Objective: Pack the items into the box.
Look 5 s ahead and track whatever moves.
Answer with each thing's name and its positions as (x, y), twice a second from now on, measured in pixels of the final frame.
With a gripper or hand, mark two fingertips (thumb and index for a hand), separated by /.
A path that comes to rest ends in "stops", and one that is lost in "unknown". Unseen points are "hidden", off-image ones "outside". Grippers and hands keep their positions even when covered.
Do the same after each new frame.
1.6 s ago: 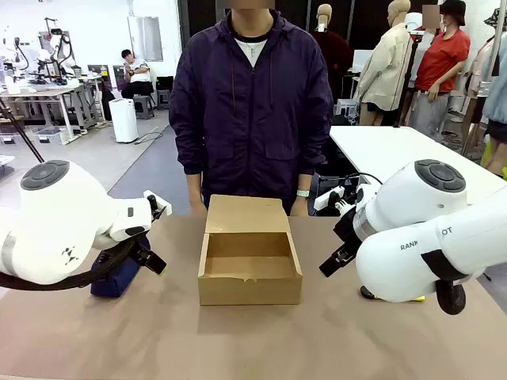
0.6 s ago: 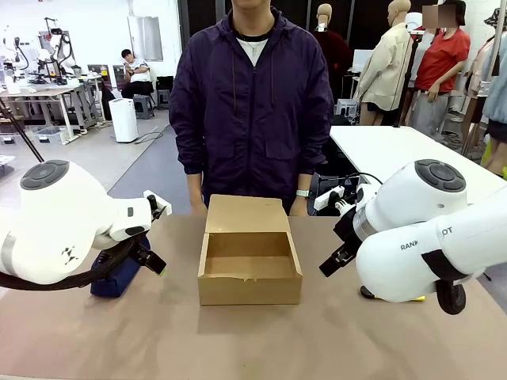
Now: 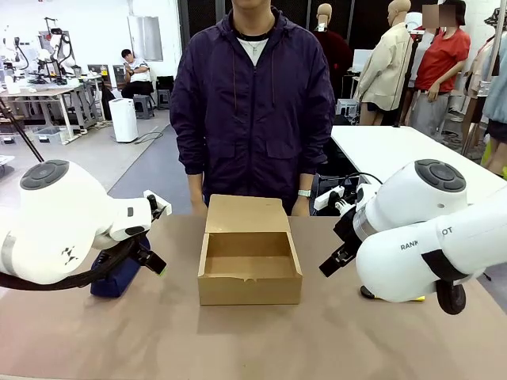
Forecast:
hand on the left: (208, 220)/(204, 229) (208, 220)/(204, 229) (208, 220)/(204, 229) (208, 218)/(205, 227) (213, 194)/(201, 207) (167, 195)/(137, 209) (162, 196)/(133, 211) (161, 195)/(134, 209) (190, 204)/(176, 214) (207, 213)/(201, 221) (208, 215)/(203, 223)
hand on the right: (292, 221)/(295, 230) (291, 221)/(295, 230) (291, 221)/(295, 230) (291, 221)/(295, 230) (294, 220)/(298, 229) (301, 217)/(305, 226) (285, 214)/(290, 223) (285, 216)/(290, 225) (285, 216)/(289, 225) (287, 217)/(291, 226) (289, 218)/(293, 227)
robot's left gripper: (162, 272)/(137, 255) (162, 272)/(137, 255) (153, 241)/(131, 242) outside outside outside outside (59, 180)/(33, 204) (101, 215)/(68, 224) (104, 227)/(69, 231) (128, 256)/(94, 251)
robot's right gripper: (349, 253)/(324, 271) (349, 253)/(324, 271) (353, 231)/(330, 232) outside/(505, 180) outside outside stops

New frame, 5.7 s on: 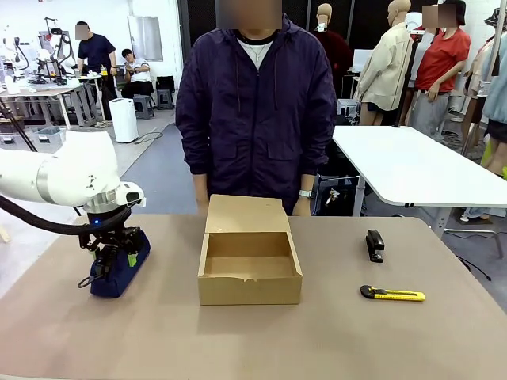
navy blue zippered pencil case: (120, 262) (121, 262) (123, 261) (127, 249) (135, 206) (147, 201) (166, 201) (203, 223) (240, 245) (253, 260) (253, 272)
robot's left gripper: (132, 265)/(100, 261) (127, 264)/(107, 262) (119, 264)/(115, 264) (117, 259)/(114, 258) (125, 198)/(123, 197) (127, 202)/(126, 201) (164, 202)/(164, 200) (222, 226)/(222, 224) (233, 239)/(233, 237) (242, 256)/(242, 254) (241, 269)/(242, 267)

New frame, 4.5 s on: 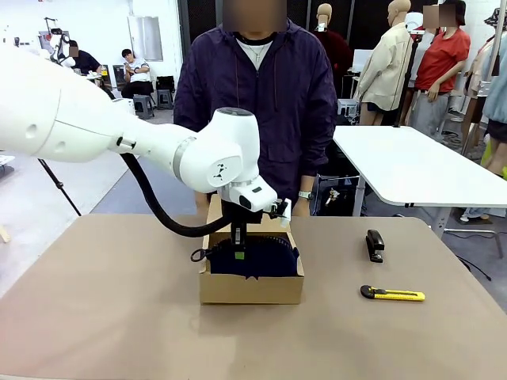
navy blue zippered pencil case: (253, 260) (253, 272) stops
hand on the left: (209, 218)/(206, 227) (209, 218)/(206, 227) (209, 218)/(206, 227) (209, 218)/(206, 227) (209, 218)/(206, 227) (209, 218)/(206, 227) (208, 219)/(204, 228) (205, 219)/(201, 228) (203, 220)/(198, 229) stops
hand on the right: (292, 221)/(295, 230) (292, 221)/(295, 230) (292, 221)/(295, 230) (292, 221)/(295, 230) (291, 220)/(295, 229) (291, 220)/(295, 228) (303, 216)/(311, 226) (322, 210)/(337, 223) (341, 205)/(363, 219) (342, 202)/(366, 218) (330, 205)/(348, 219)
robot's left gripper: (242, 256)/(242, 254) (241, 269)/(242, 267) (240, 274)/(242, 261) (242, 266)/(243, 243) (226, 195)/(215, 183) (118, 178)/(106, 194) (89, 172)/(83, 198) (96, 173)/(88, 197) stops
robot's right gripper: outside outside outside outside outside outside outside outside outside outside/(503, 185) (483, 205)/(447, 194)

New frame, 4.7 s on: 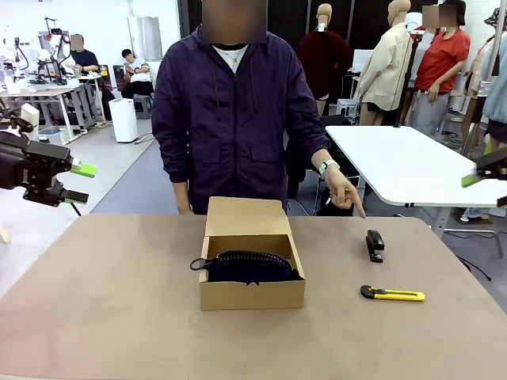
hand on the left: (194, 221)/(189, 230) (204, 219)/(200, 228) (215, 217)/(211, 226) (218, 217)/(214, 226) (213, 219)/(209, 228) (206, 220)/(201, 229) stops
hand on the right: (341, 202)/(364, 218) (323, 208)/(337, 220) (305, 214)/(309, 222) (304, 218)/(308, 227) (300, 220)/(304, 229) (290, 221)/(294, 230) (291, 221)/(295, 230) (291, 221)/(295, 229) (292, 219)/(297, 228) (295, 216)/(300, 225) (297, 215)/(302, 222)
robot's right gripper: (493, 206)/(462, 184) (483, 206)/(447, 194) (469, 212)/(435, 204) (434, 227)/(402, 222) (412, 243)/(379, 238) (406, 242)/(374, 236) (406, 249)/(373, 242) (397, 252)/(367, 245) (389, 252)/(368, 247) (381, 253)/(373, 251) (377, 253)/(377, 253)

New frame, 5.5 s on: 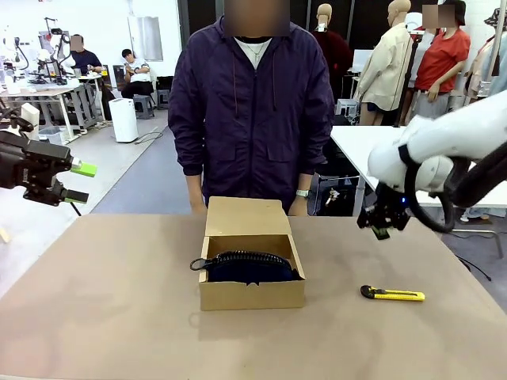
black stapler: (376, 222) (373, 203) (358, 196) (307, 200) (266, 226) (267, 245) (262, 241) (259, 243) (258, 245) (258, 245) hidden
robot's right gripper: (375, 238)/(375, 238) (368, 212)/(368, 212) (368, 216)/(368, 216) (304, 210)/(304, 210) (267, 250)/(267, 250) (274, 265)/(274, 265) (267, 257)/(267, 257) (264, 256)/(266, 259) (265, 250)/(268, 261) (265, 239)/(270, 255) (263, 222)/(265, 233)

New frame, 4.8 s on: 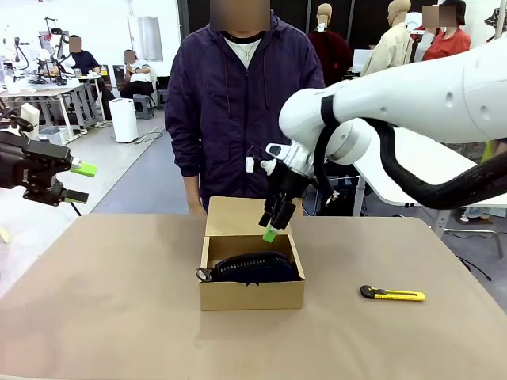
hand on the left: (206, 218)/(201, 226) (206, 218)/(201, 226) (206, 218)/(201, 226) (206, 218)/(201, 226) (207, 218)/(202, 226) (209, 218)/(204, 226) (209, 217)/(204, 226) (197, 216)/(192, 225) (188, 217)/(183, 226) (189, 218)/(184, 226) (200, 217)/(195, 226)
hand on the right: (284, 220)/(288, 229) (284, 220)/(288, 229) (284, 219)/(288, 228) (284, 219)/(288, 228) (285, 219)/(289, 228) (281, 188)/(285, 195) (318, 193)/(333, 205) (340, 218)/(365, 237) (337, 226)/(366, 244) (333, 216)/(359, 233) (309, 197)/(309, 205)
robot's right gripper: (263, 226)/(266, 240) (266, 223)/(268, 233) (317, 195)/(311, 186) (384, 163)/(389, 127) (396, 175)/(404, 138) (397, 172)/(407, 133) (398, 172)/(408, 133) (391, 190)/(396, 153) (422, 250)/(403, 231) (458, 254)/(432, 258) (424, 252)/(411, 266)

